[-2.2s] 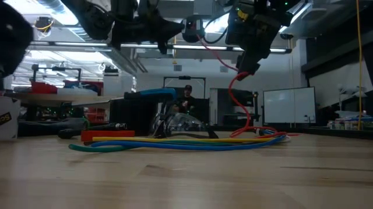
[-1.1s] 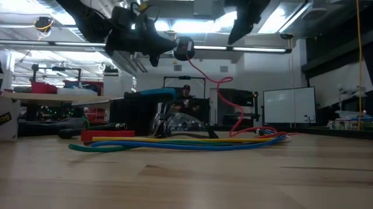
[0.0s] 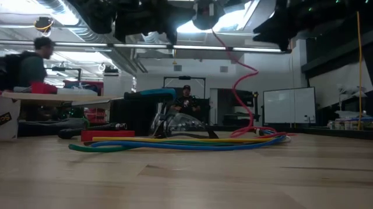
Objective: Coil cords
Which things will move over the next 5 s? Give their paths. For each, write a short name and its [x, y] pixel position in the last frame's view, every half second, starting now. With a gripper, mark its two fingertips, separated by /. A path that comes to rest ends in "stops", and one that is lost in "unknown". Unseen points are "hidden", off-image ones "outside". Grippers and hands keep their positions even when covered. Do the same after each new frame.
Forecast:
black round spool: [206, 15] [213, 9] [219, 12] [219, 8] [219, 7] [219, 5] [219, 5] [217, 4] [217, 4] [217, 6] [218, 8]
red cord: [236, 95] [240, 93] [245, 92] [242, 91] [242, 90] [243, 90] [243, 90] [243, 90] [242, 90] [241, 90] [235, 91]
robot's left gripper: [196, 13]/[196, 13] [204, 6]/[204, 6] [210, 9]/[210, 9] [210, 5]/[210, 5] outside outside outside outside outside outside [200, 12]/[200, 8]
robot's right gripper: [254, 33]/[254, 40] [240, 21]/[238, 29] [234, 14]/[231, 22] [231, 8]/[228, 16] [228, 13]/[225, 20] [229, 4]/[225, 12] [225, 5]/[222, 11] [224, 5]/[223, 6] [222, 7]/[222, 7] [222, 13]/[222, 13] [225, 11]/[225, 11]

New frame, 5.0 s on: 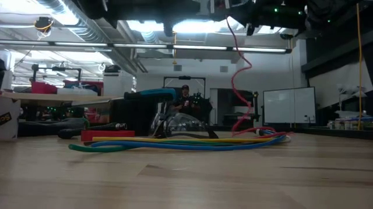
black round spool: [218, 8] [219, 3] [219, 2] [220, 1] [221, 1] [224, 1] [228, 1] [229, 9] [231, 17] [232, 25] [229, 42]
red cord: [235, 91] [237, 90] [237, 89] [238, 88] [240, 88] [240, 88] [240, 88] [227, 91] [214, 94] [200, 96] [197, 95]
robot's left gripper: [200, 12]/[200, 8] [199, 42]/[203, 37] [213, 46]/[218, 40] [232, 47]/[238, 42] [243, 52]/[249, 46] [243, 54]/[249, 47] [244, 53]/[248, 49] [242, 58]/[242, 58] [220, 68]/[220, 68] [198, 60]/[198, 60] [199, 55]/[199, 55]
robot's right gripper: [225, 11]/[225, 11] [223, 5]/[223, 5] [224, 2]/[224, 2] outside outside outside outside outside [234, 9]/[234, 10] [237, 27]/[237, 27] [234, 45]/[234, 45]

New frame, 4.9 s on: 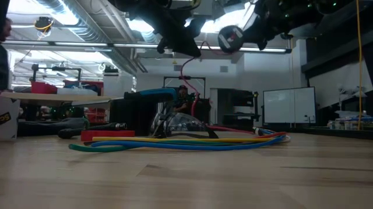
black round spool: [231, 39] [223, 53] [219, 66] [210, 63] [207, 57] [207, 49] [207, 41] [207, 36] [204, 41] [204, 34] [206, 32]
red cord: [198, 95] [197, 95] [199, 96] [200, 95] [203, 94] [207, 95] [211, 95] [212, 96] [213, 96] [213, 99] [211, 96]
robot's left gripper: [199, 55]/[199, 55] [198, 55]/[198, 55] [204, 49]/[204, 49] [206, 41]/[206, 41] [207, 39]/[207, 39] [212, 43]/[212, 43] [217, 47]/[217, 47] [222, 39]/[222, 39] [221, 43]/[221, 43] [221, 50]/[221, 50] [218, 55]/[218, 55]
robot's right gripper: [236, 41]/[236, 41] [228, 53]/[228, 53] [225, 64]/[225, 64] [217, 61]/[217, 61] [218, 61]/[218, 61] [216, 44]/[216, 44] [213, 40]/[213, 40] [213, 37]/[213, 37] [206, 47]/[206, 47] [202, 34]/[202, 34] [207, 33]/[207, 33]

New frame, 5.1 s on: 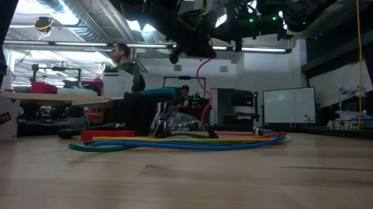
black round spool: [206, 32] [212, 27] [224, 31] [223, 23] [222, 10] [225, 7] [230, 19] [237, 42] [237, 57] [226, 70] [214, 77]
robot's left gripper: [216, 57]/[216, 57] [211, 61]/[211, 61] [210, 61]/[210, 61] [209, 64]/[212, 63] [211, 64]/[214, 62] [210, 66]/[211, 66] [209, 68]/[209, 68] [205, 70]/[206, 70] [207, 63]/[207, 63] [210, 59]/[210, 59] [212, 58]/[212, 58]
robot's right gripper: [209, 33]/[209, 33] [219, 26]/[219, 26] [230, 32]/[230, 32] [228, 25]/[228, 25] [226, 13]/[226, 13] [231, 6]/[231, 6] [235, 20]/[235, 20] [244, 45]/[244, 45] [243, 56]/[243, 56] [233, 69]/[233, 69] [220, 75]/[220, 75]

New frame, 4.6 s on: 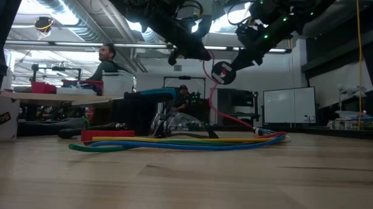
black round spool: [224, 73] [212, 78] [207, 71] [204, 63] [203, 60] [202, 58] [202, 58] [203, 59] [204, 56] [206, 51] [207, 48]
red cord: [210, 99] [211, 100] [213, 98] [217, 97] [218, 95] [216, 95] [213, 96] [210, 96] [207, 95] [203, 93] [201, 92]
robot's left gripper: [211, 58]/[211, 58] [212, 58]/[212, 58] [213, 56]/[213, 56] [216, 50]/[216, 50] [218, 49]/[218, 49] [220, 46]/[220, 46] [219, 49]/[220, 48] [219, 50]/[221, 48] [219, 52]/[221, 51] [219, 59]/[221, 57] [211, 69]/[213, 68]
robot's right gripper: [230, 70]/[230, 70] [219, 76]/[219, 76] [214, 68]/[214, 68] [212, 64]/[212, 64] [211, 58]/[211, 58] [210, 56]/[210, 56] [210, 56]/[210, 56] [212, 59]/[212, 59] [212, 59]/[212, 59] [213, 50]/[213, 50] [211, 47]/[211, 47]

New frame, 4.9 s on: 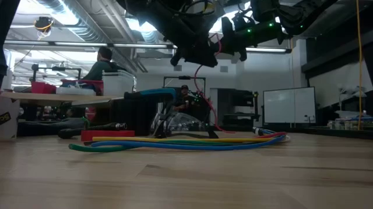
black round spool: [207, 48] [207, 51] [207, 55] [207, 56] [207, 55] [207, 55] [206, 54] stops
robot's left gripper: [213, 66]/[215, 65] [209, 71]/[213, 69] [197, 81]/[201, 80] [195, 83]/[198, 82] [182, 89]/[185, 89] [195, 81]/[198, 80] [196, 80]/[200, 79] [202, 75]/[206, 74] [195, 81]/[199, 79] [180, 87]/[184, 86] [177, 69]/[180, 70]

